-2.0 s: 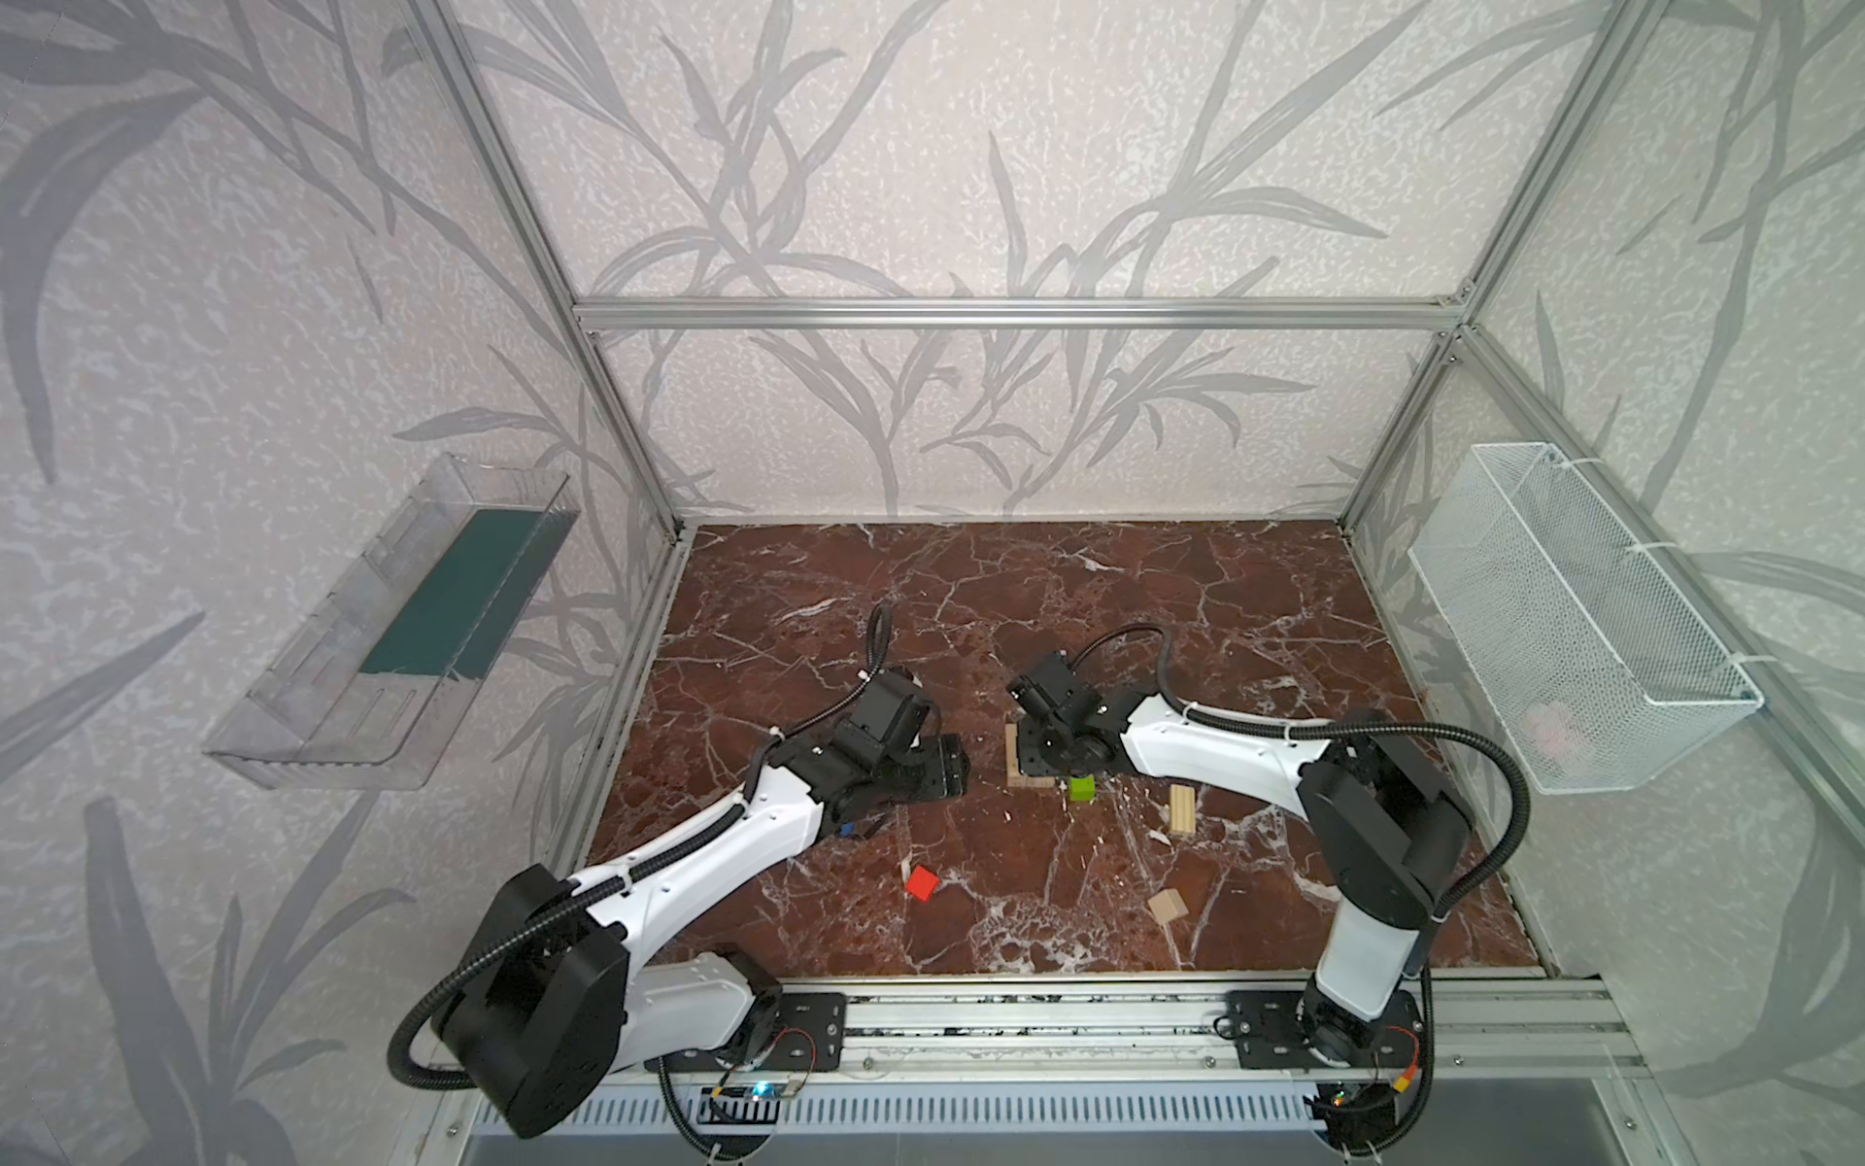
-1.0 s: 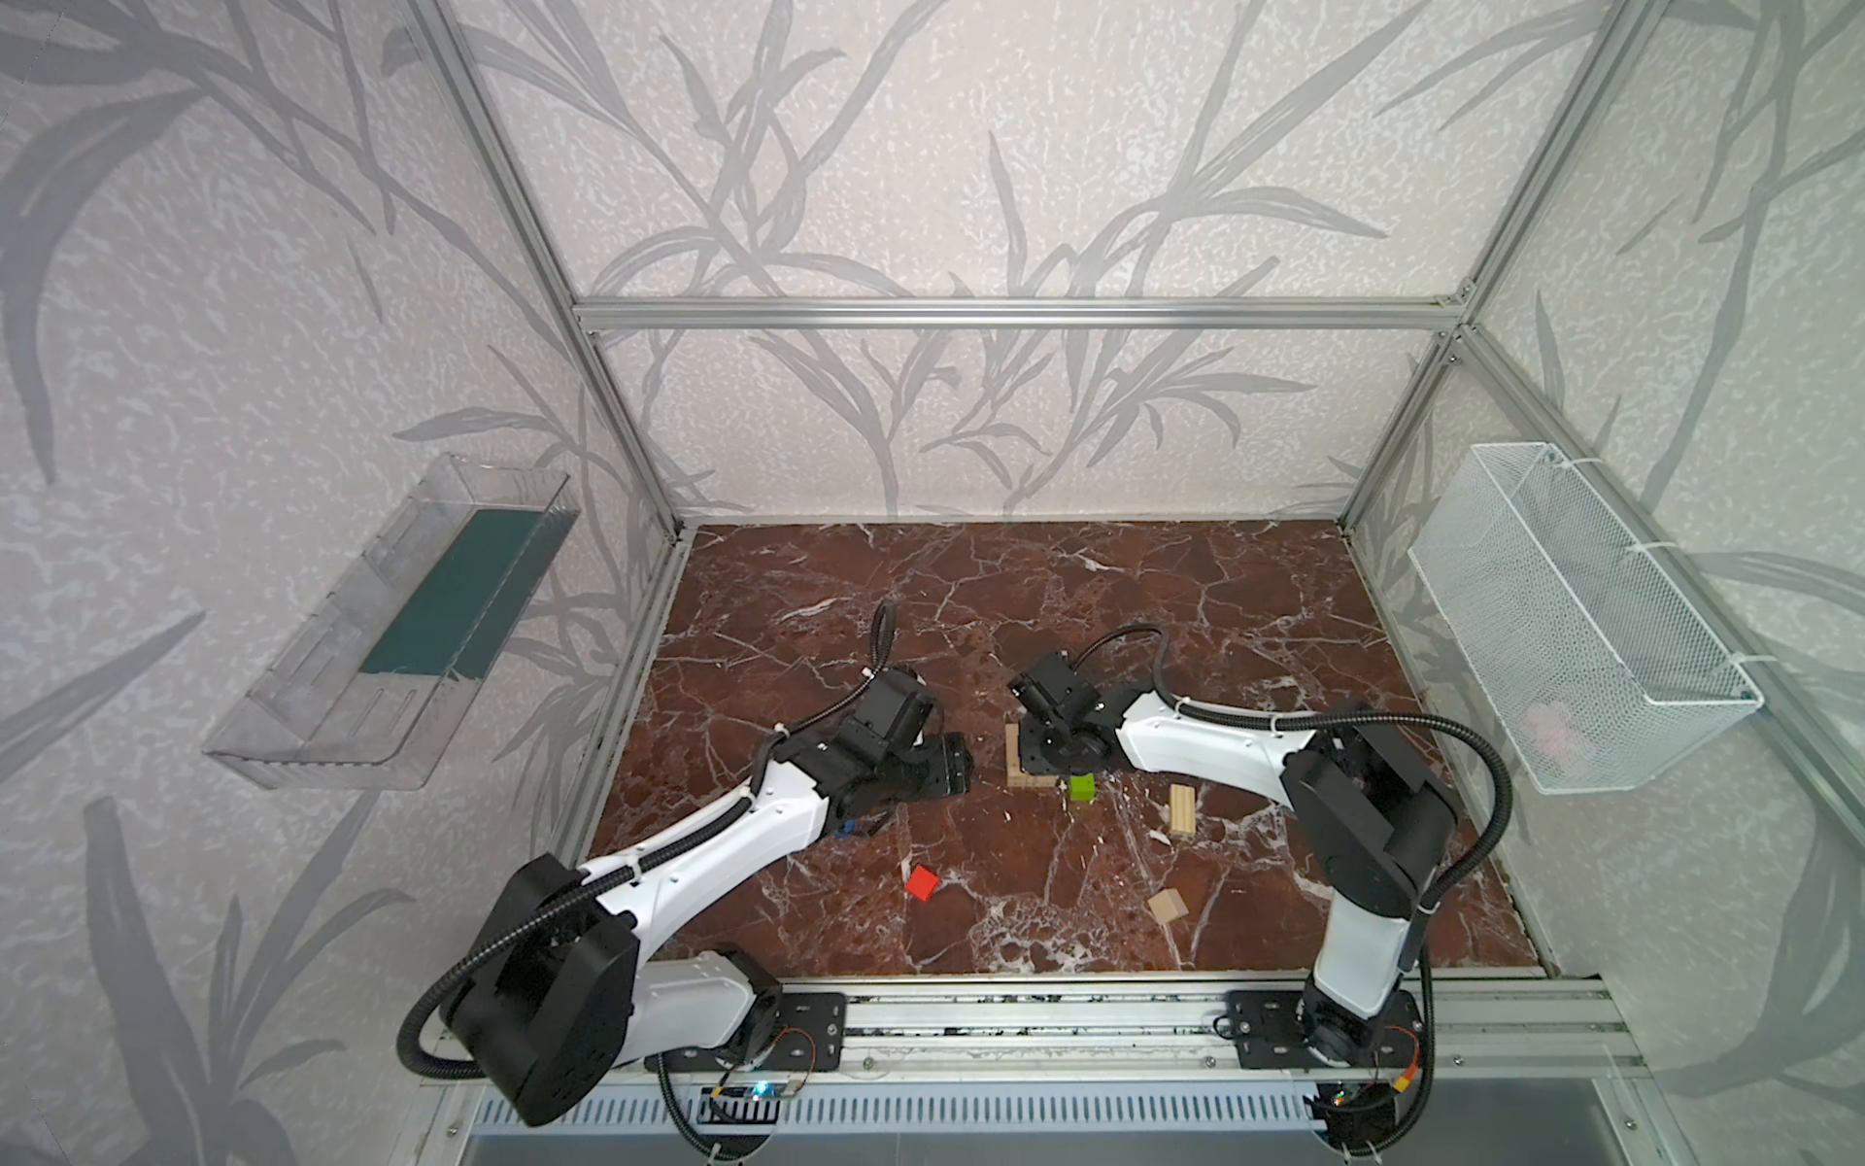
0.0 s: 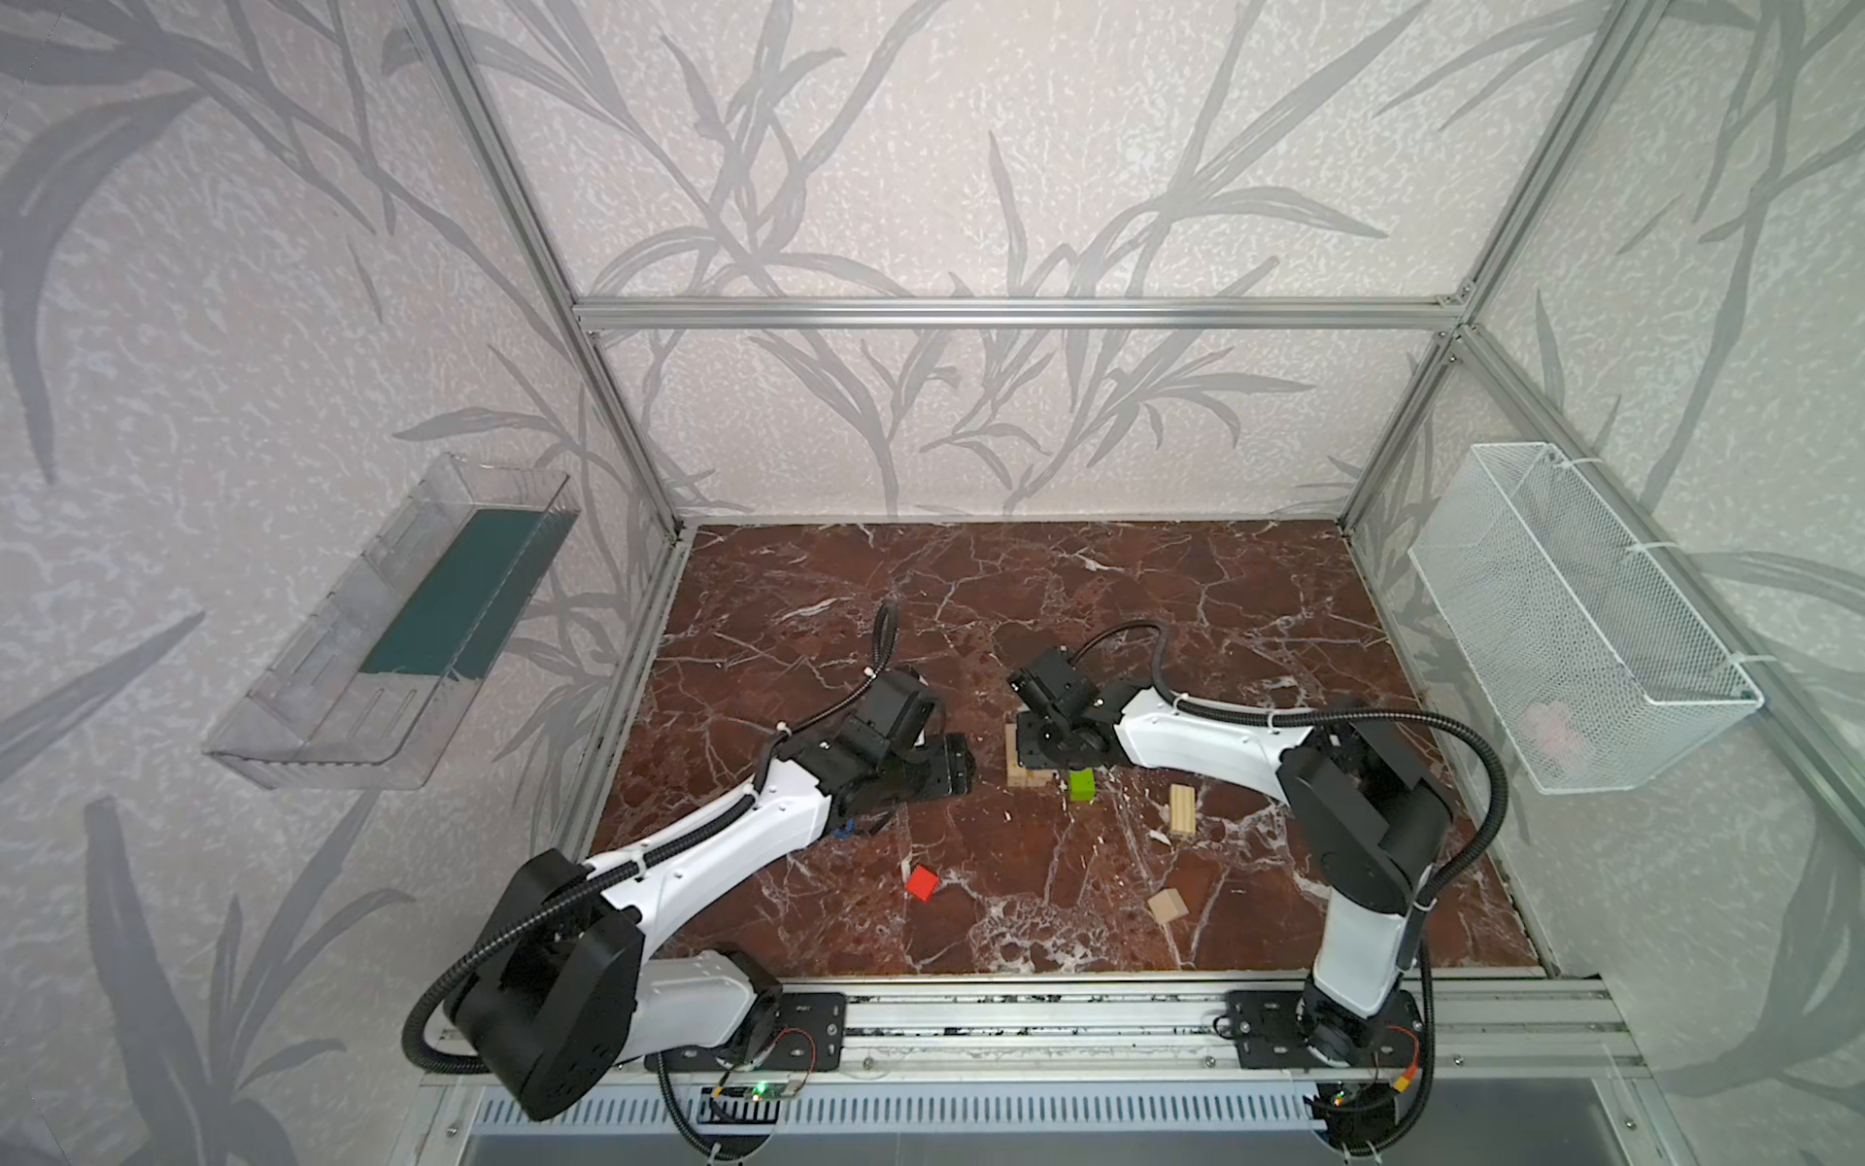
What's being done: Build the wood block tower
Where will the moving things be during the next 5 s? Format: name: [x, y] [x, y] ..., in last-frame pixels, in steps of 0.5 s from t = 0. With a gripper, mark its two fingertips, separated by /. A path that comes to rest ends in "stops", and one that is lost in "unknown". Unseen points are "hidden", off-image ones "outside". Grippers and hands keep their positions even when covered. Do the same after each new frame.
robot's left gripper: [919, 774]/[974, 766] [921, 775]/[975, 766] [930, 772]/[979, 764] [944, 773]/[984, 765] [962, 765]/[990, 760] [976, 763]/[996, 759] [987, 763]/[999, 761] [990, 763]/[1000, 761] [990, 758]/[1000, 756] [970, 746]/[981, 744] [958, 768]/[972, 767]
robot's right gripper: [1027, 744]/[1049, 745] [1025, 738]/[1050, 738] [1042, 728]/[1056, 728] [1054, 737]/[1066, 737] [1054, 742]/[1063, 741] [1050, 747]/[1059, 746] [1046, 747]/[1054, 746] [1044, 745]/[1053, 744] [1051, 730]/[1059, 729] [1075, 740]/[1092, 739] [1073, 786]/[1119, 779]

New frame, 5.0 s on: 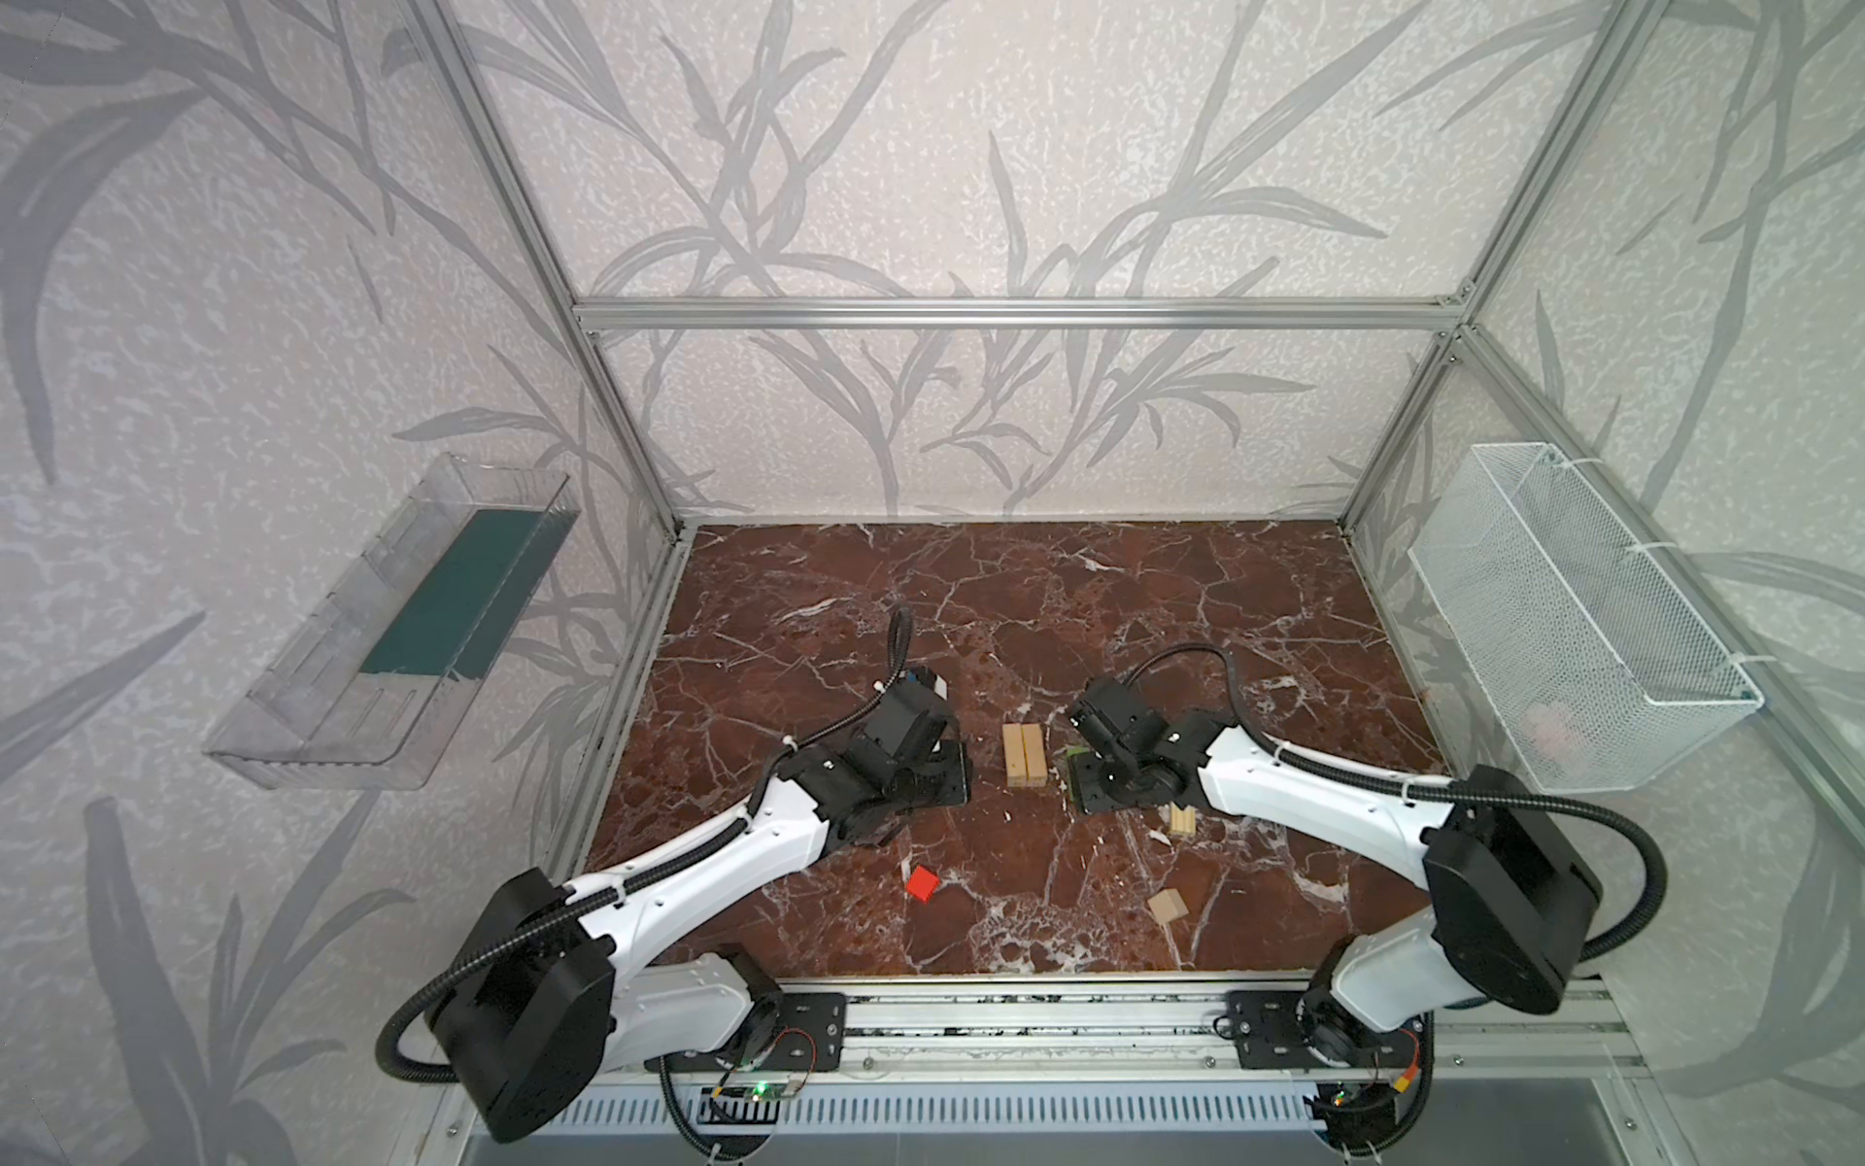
green block: [1081, 778] hidden hidden [1081, 778] hidden hidden hidden [1026, 746] stops
robot's left gripper: [957, 768]/[972, 767] [953, 767]/[972, 765] [953, 768]/[973, 766] [953, 769]/[973, 768] [952, 768]/[973, 766] [926, 774]/[956, 771] [910, 781]/[946, 777] stops
robot's right gripper: [1073, 788]/[1119, 781] [1062, 774]/[1103, 769] [1062, 772]/[1092, 768] [1064, 772]/[1087, 769] [1073, 756]/[1097, 754] [1039, 731]/[1064, 726] [1016, 739]/[1040, 735] stops

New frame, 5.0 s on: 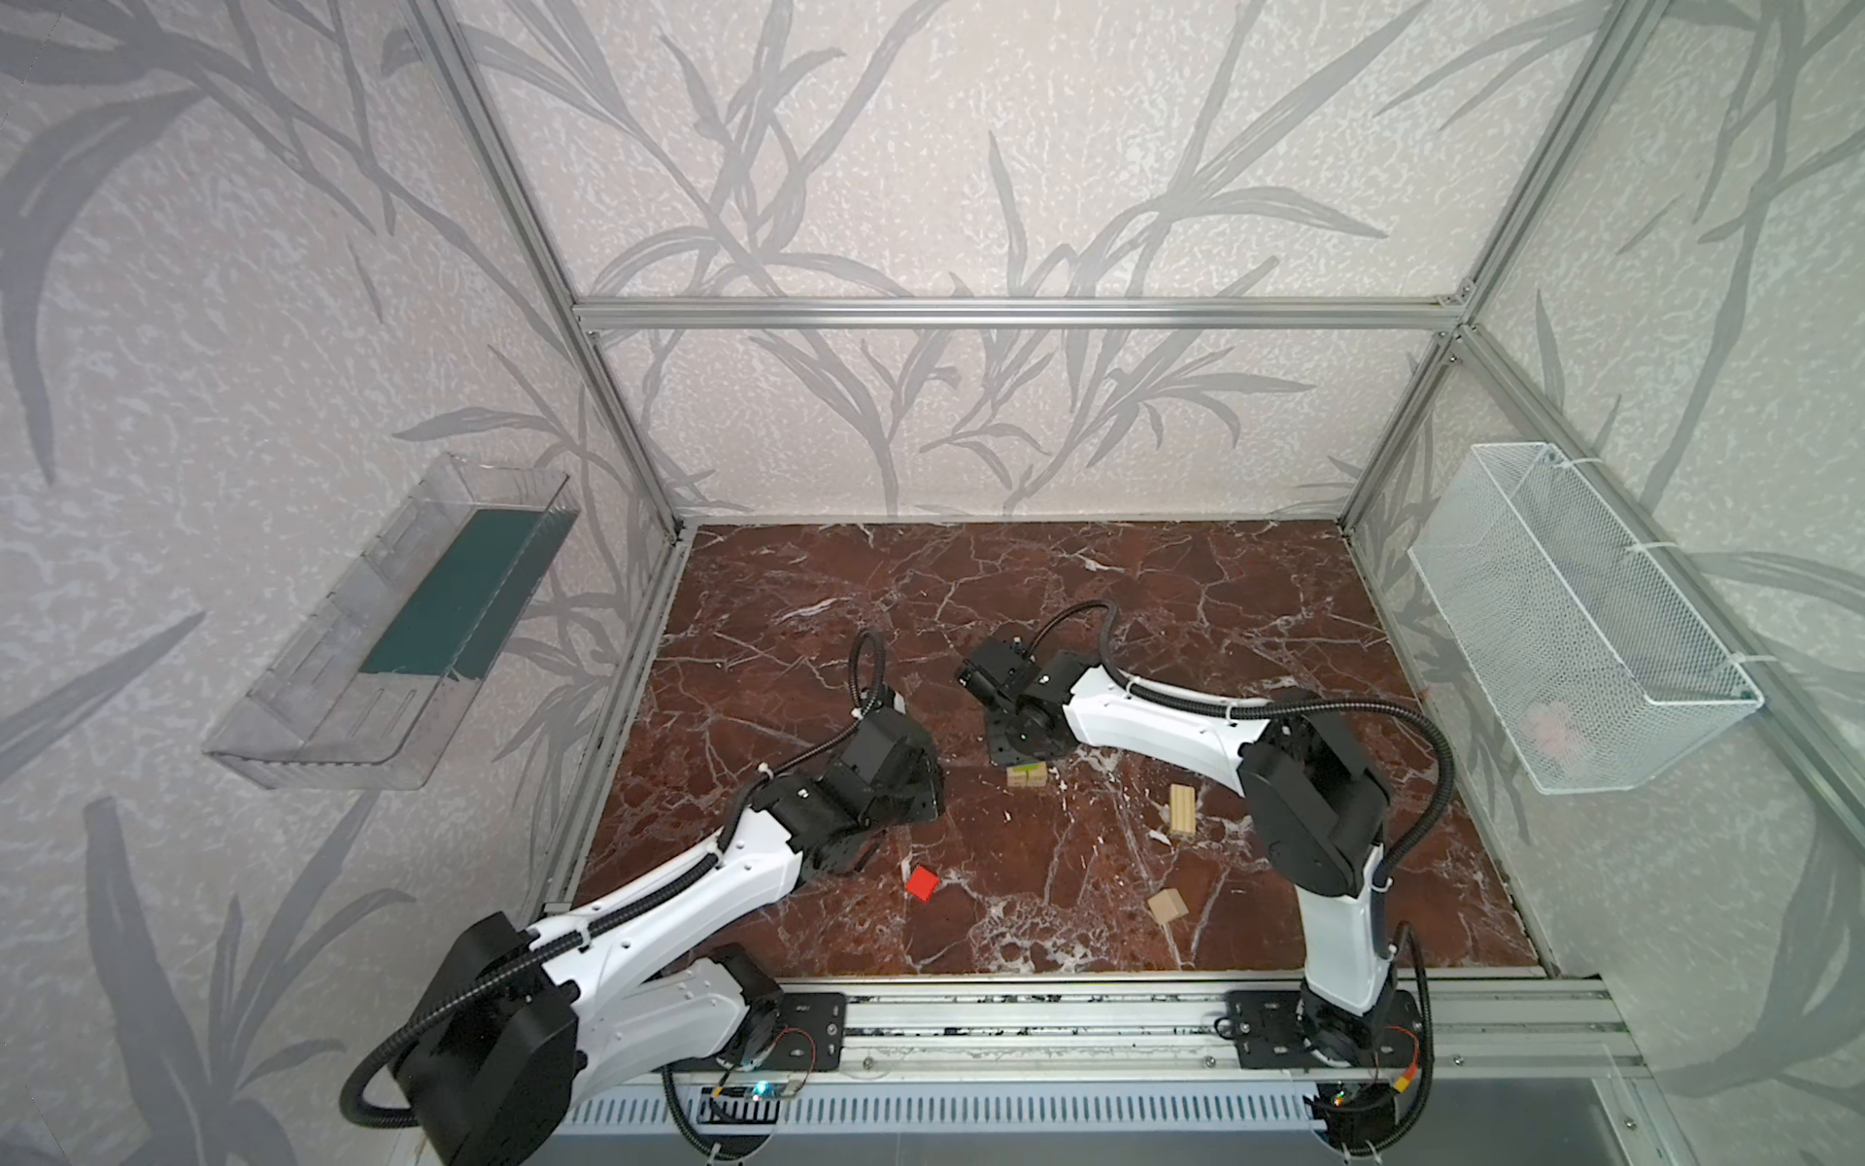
robot's left gripper: [903, 782]/[941, 775] [903, 782]/[941, 775] [902, 782]/[941, 775] [902, 783]/[941, 776] [905, 784]/[943, 778] [927, 799]/[969, 794] [973, 831]/[1023, 831] [988, 828]/[1039, 829] [988, 823]/[1047, 825] [985, 823]/[1049, 826] [969, 802]/[1039, 806]
robot's right gripper: [1003, 745]/[1037, 740] [1004, 737]/[1037, 733] [1005, 738]/[1035, 735] [1009, 735]/[1035, 733] [1007, 732]/[1044, 730] [1083, 746]/[1133, 743] [1160, 799]/[1216, 802] [1159, 807]/[1205, 810] [1164, 809]/[1195, 812] [1163, 808]/[1188, 809] [1152, 780]/[1176, 780]

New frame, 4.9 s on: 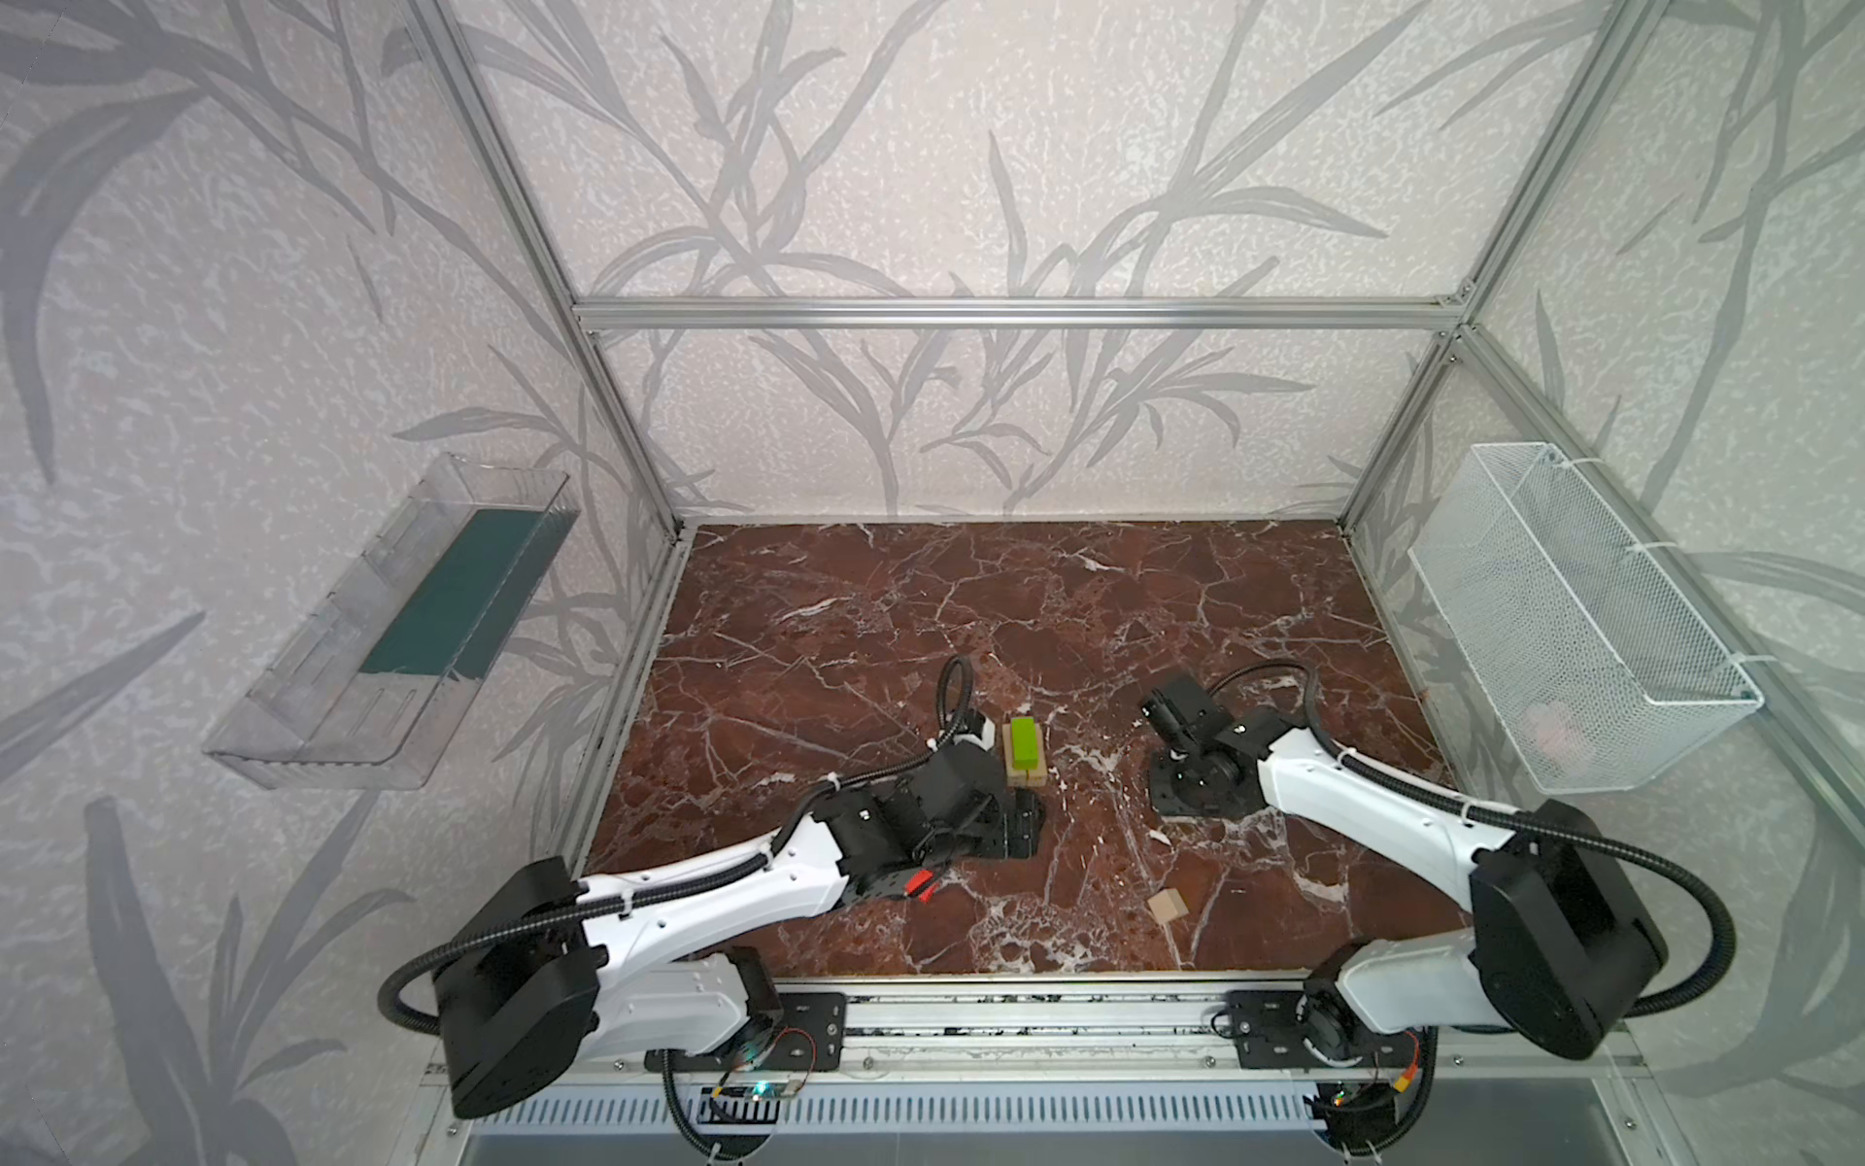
robot's left gripper: [976, 810]/[1043, 813] [931, 787]/[1006, 791] [865, 795]/[939, 786] [851, 797]/[925, 784] stops
robot's right gripper: [1162, 795]/[1186, 796] [1097, 754]/[1122, 751] [1016, 741]/[1041, 737] [1009, 734]/[1033, 730] [1017, 732]/[1041, 729] [1015, 732]/[1039, 730] [1012, 730]/[1036, 728] [1009, 732]/[1037, 729] [1006, 733]/[1037, 730] [1008, 735]/[1036, 733] [996, 728]/[1048, 724]

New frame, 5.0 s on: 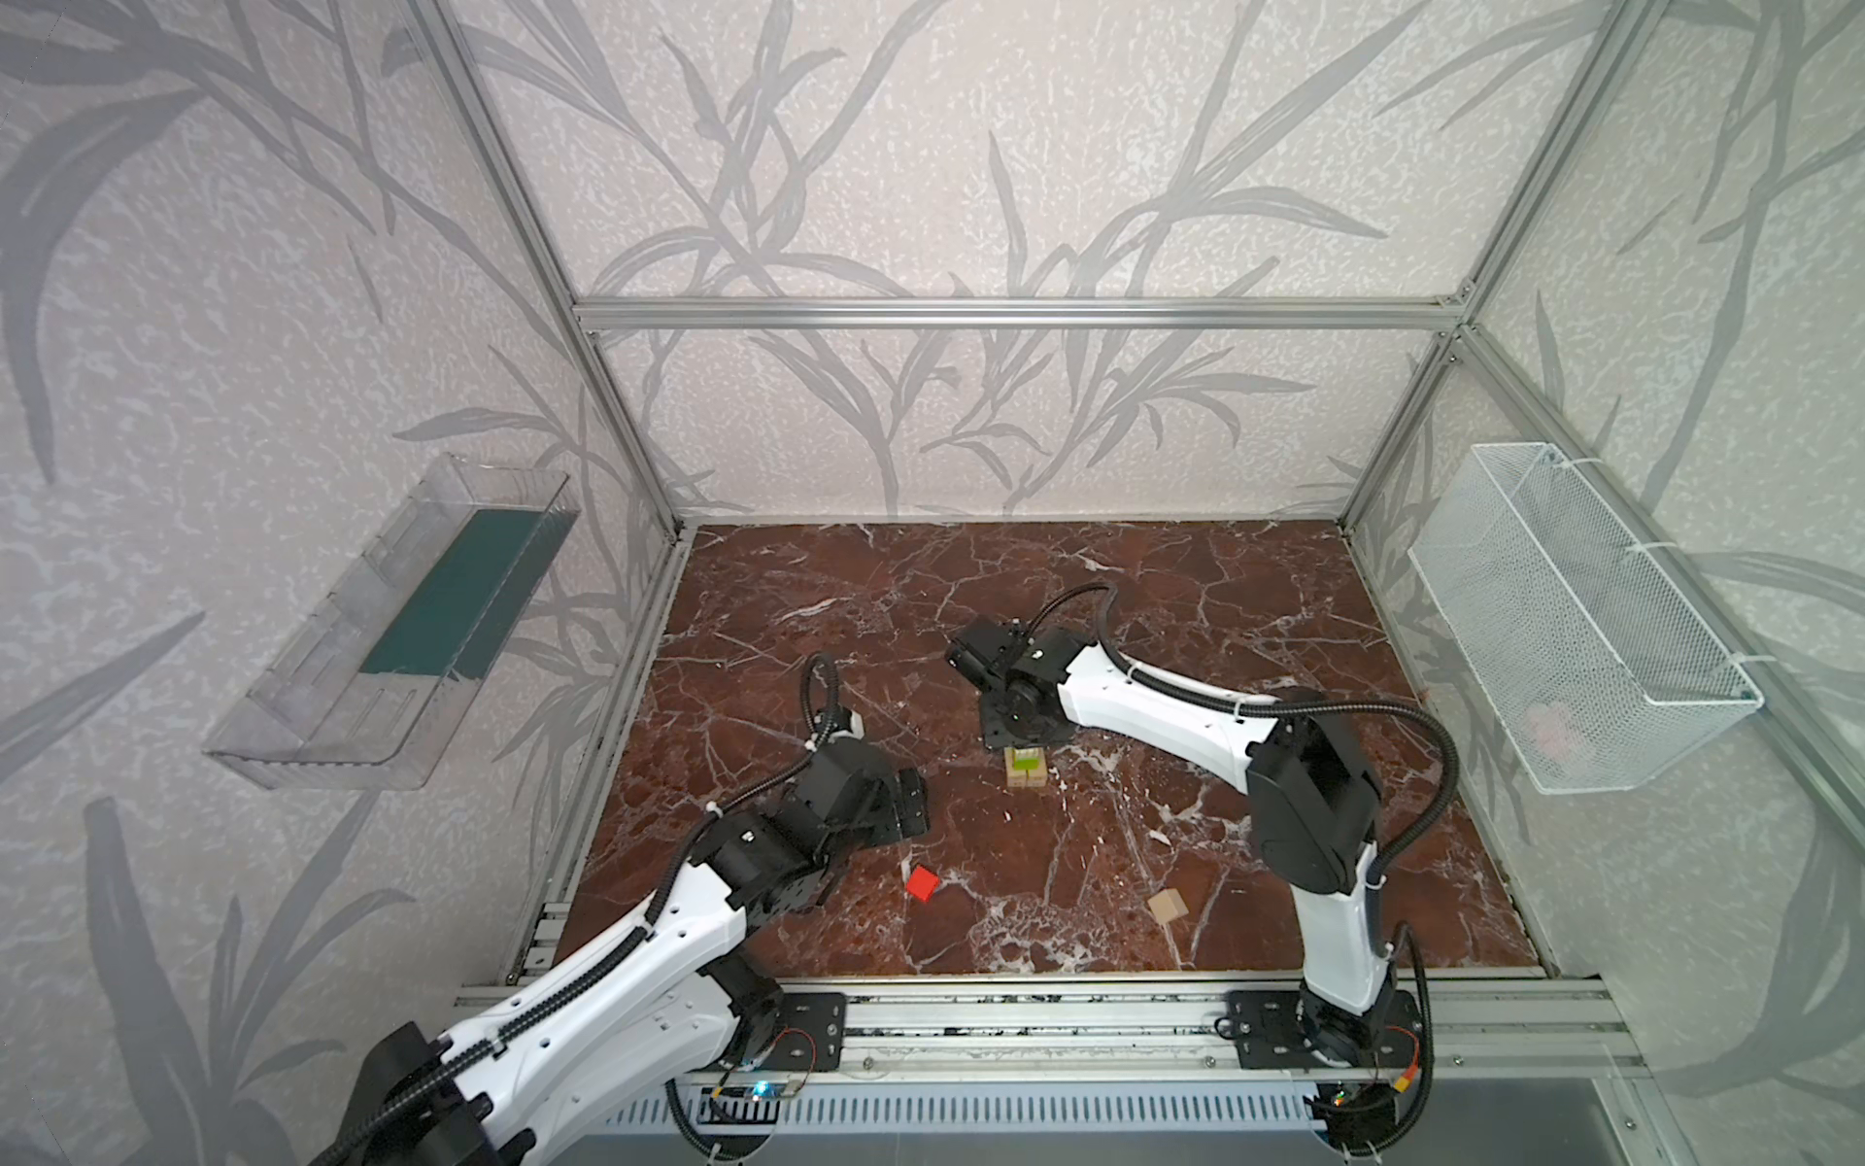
robot's left gripper: [850, 803]/[923, 787] [822, 811]/[900, 796] [812, 836]/[880, 811] [824, 835]/[874, 810] [826, 833]/[864, 812] [830, 832]/[859, 817] [832, 828]/[859, 814] [834, 827]/[853, 819] [863, 788]/[881, 783] [971, 739]/[990, 740] [1012, 723]/[1030, 724]
robot's right gripper: [997, 731]/[1046, 726] [1020, 749]/[1088, 727] [1033, 836]/[1079, 779] [1019, 857]/[1052, 786] [1019, 845]/[1053, 773] [1020, 836]/[1058, 767] [1020, 837]/[1058, 769] [1020, 834]/[1061, 767] [1043, 805]/[1090, 748] [1064, 778]/[1113, 734] [1076, 767]/[1126, 731]

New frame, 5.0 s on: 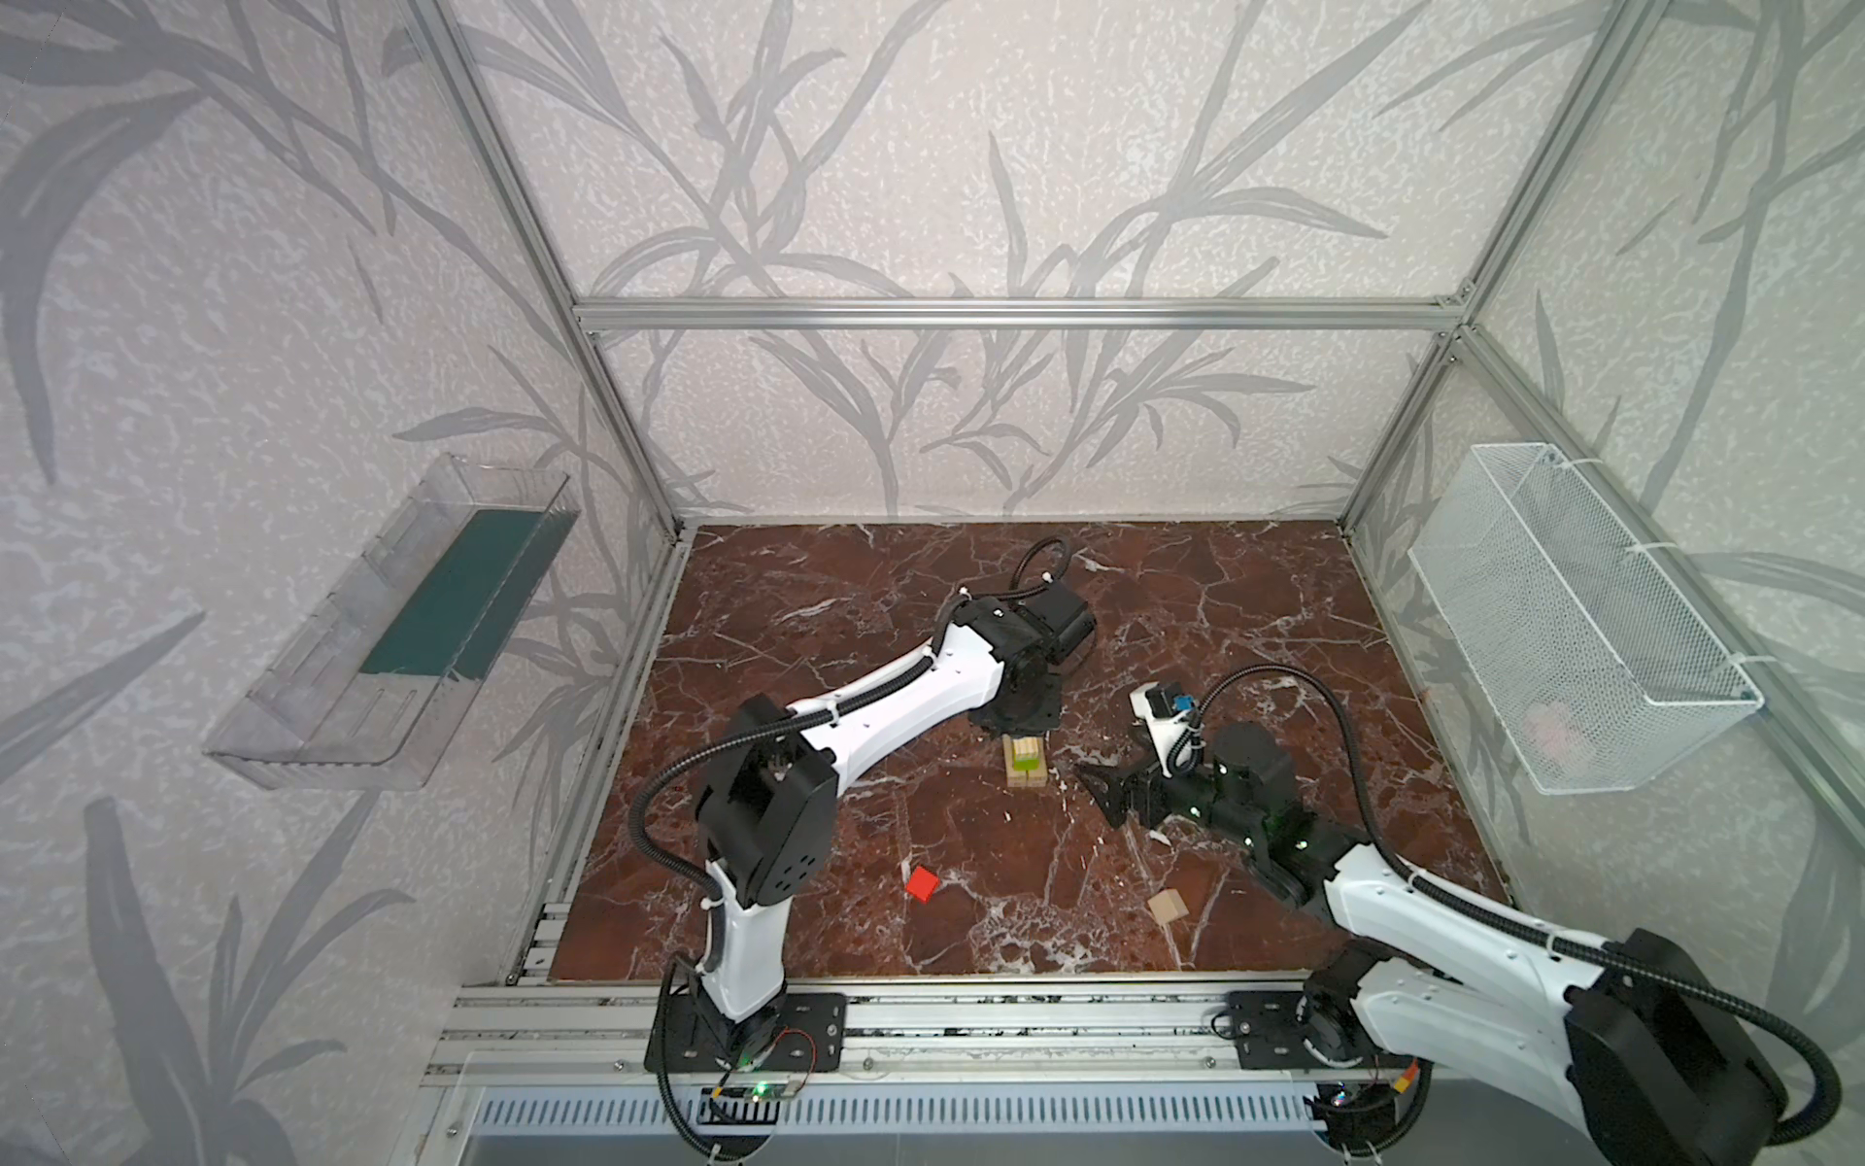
robot's left gripper: [1014, 723]/[1031, 724] [1019, 726]/[1037, 726] [1019, 727]/[1037, 729] [1020, 727]/[1037, 728] [1013, 726]/[1042, 728] [1002, 712]/[1047, 714] [936, 754]/[988, 758] [902, 834]/[954, 834] [903, 873]/[954, 872] [910, 889]/[955, 890] [915, 891]/[954, 889]
robot's right gripper: [1076, 768]/[1126, 731] [1076, 767]/[1127, 731] [1077, 765]/[1128, 729] [1078, 766]/[1129, 730] [1078, 764]/[1130, 728] [1076, 769]/[1125, 731] [1059, 802]/[1099, 757] [1037, 864]/[1072, 806] stops

